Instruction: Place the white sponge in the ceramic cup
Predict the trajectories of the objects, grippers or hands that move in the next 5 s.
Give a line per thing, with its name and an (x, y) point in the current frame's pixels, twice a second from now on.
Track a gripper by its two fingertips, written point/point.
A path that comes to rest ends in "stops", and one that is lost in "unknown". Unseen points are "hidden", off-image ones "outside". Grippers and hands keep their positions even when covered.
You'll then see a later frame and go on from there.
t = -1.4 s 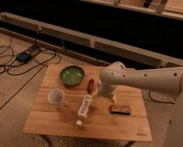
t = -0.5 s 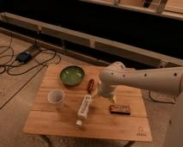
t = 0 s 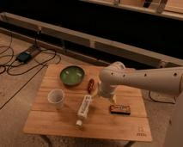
robot's right gripper: (93, 100)/(112, 104) (93, 100)/(112, 104) (93, 100)/(112, 104) (93, 99)/(112, 104) (94, 97)/(112, 101) (93, 93)/(111, 94) (96, 89)/(112, 89) (97, 86)/(113, 87) (96, 86)/(112, 86) (96, 86)/(111, 86) (98, 87)/(109, 87)

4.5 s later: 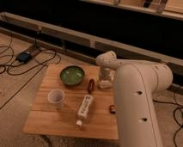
white sponge: (106, 84) (103, 84) (101, 84) (99, 83) (96, 83) (94, 82) (92, 82) (90, 82) (87, 81) (85, 81) (83, 80)
robot's right gripper: (96, 86)/(111, 86) (98, 87)/(109, 87) (98, 86)/(109, 86) (98, 87)/(109, 86) (98, 87)/(109, 86) (100, 86)/(107, 86) (103, 84)/(104, 84) (101, 79)/(102, 79) (93, 82)/(94, 82) (89, 84)/(91, 83) (82, 85)/(83, 84)

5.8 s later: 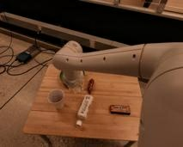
white sponge: (77, 87) (75, 91) (72, 95) (68, 98) (67, 98) (67, 100) (65, 108) (65, 112) stops
translucent white cup: (57, 99) (57, 99) (56, 99) (54, 100) stops
robot's right gripper: (77, 92)/(78, 91) (75, 96)/(76, 95) (71, 100)/(72, 98) (65, 106)/(68, 101) (65, 106)/(73, 93) (64, 109)/(72, 95) (60, 110)/(68, 96) (58, 111)/(65, 97) (59, 112)/(65, 98) (58, 110)/(63, 96) (63, 105)/(69, 91)

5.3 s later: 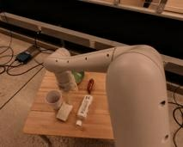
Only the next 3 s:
robot's right gripper: (68, 106)/(75, 93) (67, 113)/(74, 100) (60, 118)/(67, 105) (63, 121)/(68, 107) (65, 123)/(70, 109) (60, 123)/(65, 110) (59, 124)/(65, 111)

